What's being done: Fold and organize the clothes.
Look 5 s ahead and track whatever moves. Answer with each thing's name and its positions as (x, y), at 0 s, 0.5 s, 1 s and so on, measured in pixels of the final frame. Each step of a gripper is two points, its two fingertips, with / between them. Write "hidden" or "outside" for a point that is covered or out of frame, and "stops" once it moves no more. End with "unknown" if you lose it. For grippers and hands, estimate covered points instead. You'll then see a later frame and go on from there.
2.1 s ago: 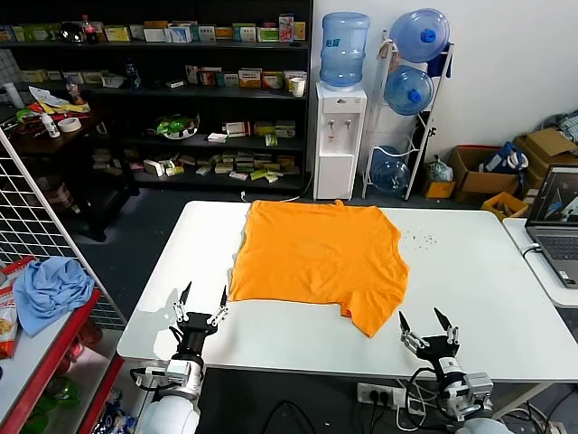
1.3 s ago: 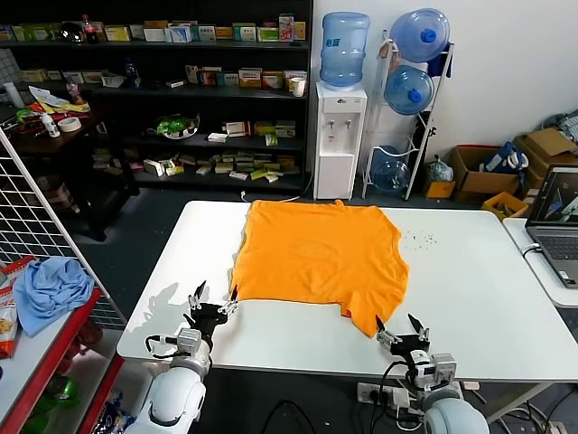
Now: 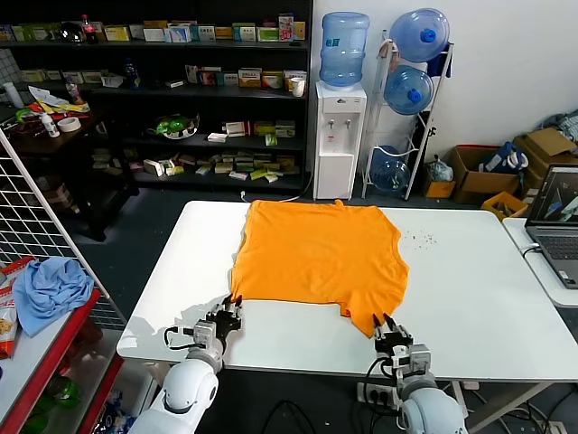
orange T-shirt: (322, 259) (319, 260) (315, 263) (314, 265) (315, 269) (321, 279) (326, 289) (326, 284) (324, 277) stops
robot's left gripper: (231, 295)/(240, 297) (233, 300)/(235, 301) (230, 305)/(232, 305) (230, 307)/(232, 308) (229, 310)/(231, 310) (223, 321)/(225, 321) (226, 324)/(228, 325) (232, 303)/(234, 304) (233, 289)/(235, 290) (226, 290)/(241, 294) (224, 299)/(255, 306)
robot's right gripper: (387, 318)/(379, 318) (390, 325)/(387, 325) (392, 320)/(376, 320) (390, 326)/(376, 326) (393, 338)/(390, 338) (414, 360)/(411, 360) (418, 349)/(415, 350) (412, 310)/(409, 311) (404, 288)/(401, 288) (418, 294)/(400, 297) (445, 315)/(410, 319)

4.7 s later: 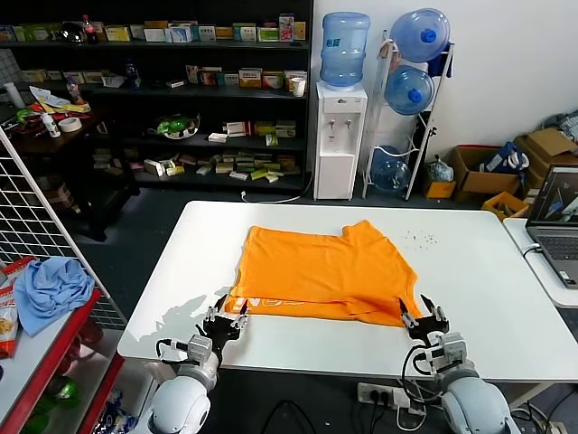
orange T-shirt: (325, 277) (325, 277) (328, 278) (331, 279) (331, 283) (331, 287) (331, 291) (335, 303) (339, 312) stops
robot's left gripper: (225, 296)/(248, 302) (223, 301)/(255, 308) (226, 302)/(248, 306) (233, 307)/(237, 308) (234, 308)/(242, 309) (229, 310)/(243, 312) (231, 316)/(233, 316) (231, 338)/(235, 339) (219, 327)/(243, 334) (221, 281)/(254, 289) (236, 255)/(265, 260)
robot's right gripper: (433, 304)/(406, 309) (446, 320)/(411, 325) (434, 323)/(410, 326) (427, 328)/(423, 329) (426, 333)/(423, 333) (425, 334)/(423, 335) (435, 344)/(433, 345) (447, 363)/(441, 364) (462, 338)/(433, 343) (448, 294)/(414, 299) (429, 263)/(399, 266)

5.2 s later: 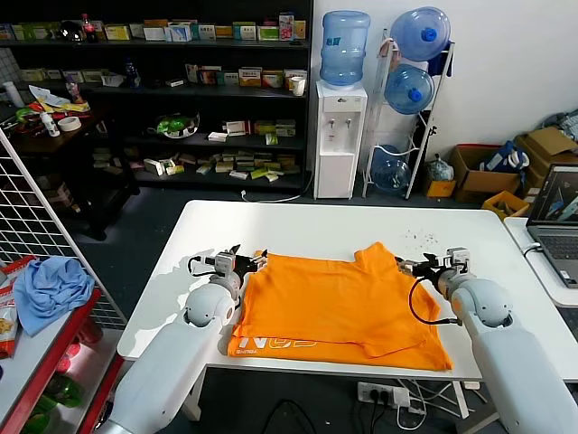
orange T-shirt: (339, 312) (339, 312) (339, 312) (335, 309) (332, 307) (332, 319) (332, 322) (332, 326) stops
robot's left gripper: (240, 246)/(268, 251) (250, 241)/(277, 246) (247, 251)/(272, 256) (250, 259)/(260, 261) (248, 262)/(250, 262) (241, 280)/(243, 280) (245, 308)/(247, 309) (241, 316)/(251, 319) (227, 318)/(256, 322) (232, 327)/(258, 328) (242, 330)/(250, 330)
robot's right gripper: (426, 256)/(397, 258) (417, 257)/(390, 260) (404, 263)/(391, 265) (399, 264)/(396, 265) (405, 261)/(403, 261) (419, 291)/(416, 292) (420, 323)/(417, 323) (426, 332)/(412, 335) (435, 335)/(403, 344) (435, 339)/(401, 349) (433, 338)/(400, 349)

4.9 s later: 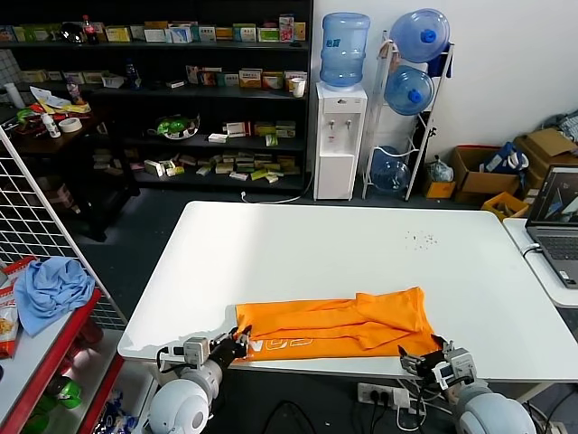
orange T-shirt: (333, 328) (319, 326) (280, 318) (272, 314) (278, 313) (285, 314) stops
robot's left gripper: (241, 329)/(252, 330) (236, 325)/(239, 325) (179, 297)/(182, 297) (184, 280)/(187, 280) (264, 288)/(266, 289) (311, 300)/(319, 302) (318, 292)/(345, 300) (265, 294)/(296, 301) (233, 303)/(262, 306) (235, 305)/(254, 306) (247, 306)/(250, 306)
robot's right gripper: (434, 339)/(400, 349) (430, 336)/(397, 346) (426, 332)/(392, 342) (431, 328)/(397, 337) (440, 326)/(404, 333) (439, 326)/(403, 333) (434, 322)/(399, 330) (430, 326)/(396, 334) stops

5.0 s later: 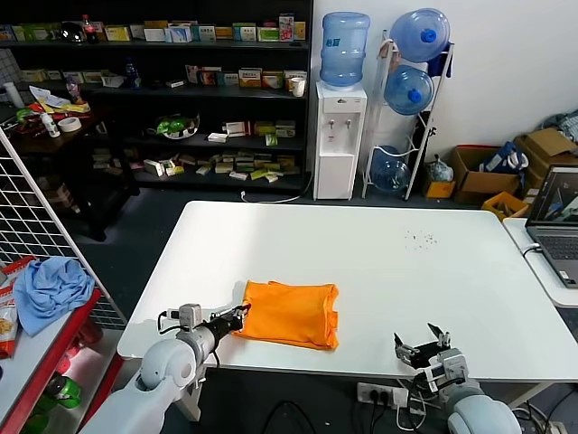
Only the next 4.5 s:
orange T-shirt: (286, 315) (254, 311) (184, 297) (118, 281) (106, 275) (147, 280) (192, 284) (244, 289) (275, 292) (294, 293)
robot's left gripper: (247, 306)/(250, 306) (228, 301)/(230, 301) (145, 283)/(147, 284) (75, 253)/(79, 254) (77, 247)/(80, 248) (154, 258)/(156, 259) (221, 276)/(224, 277) (295, 280)/(298, 280) (335, 279)/(348, 280) (273, 266)/(304, 267)
robot's right gripper: (431, 327)/(397, 336) (426, 323)/(392, 332) (418, 318)/(384, 328) (417, 317)/(384, 327) (417, 321)/(384, 331) (422, 325)/(388, 335) (429, 329)/(395, 338) (439, 330)/(404, 339) (445, 327)/(409, 335) (433, 307)/(397, 314)

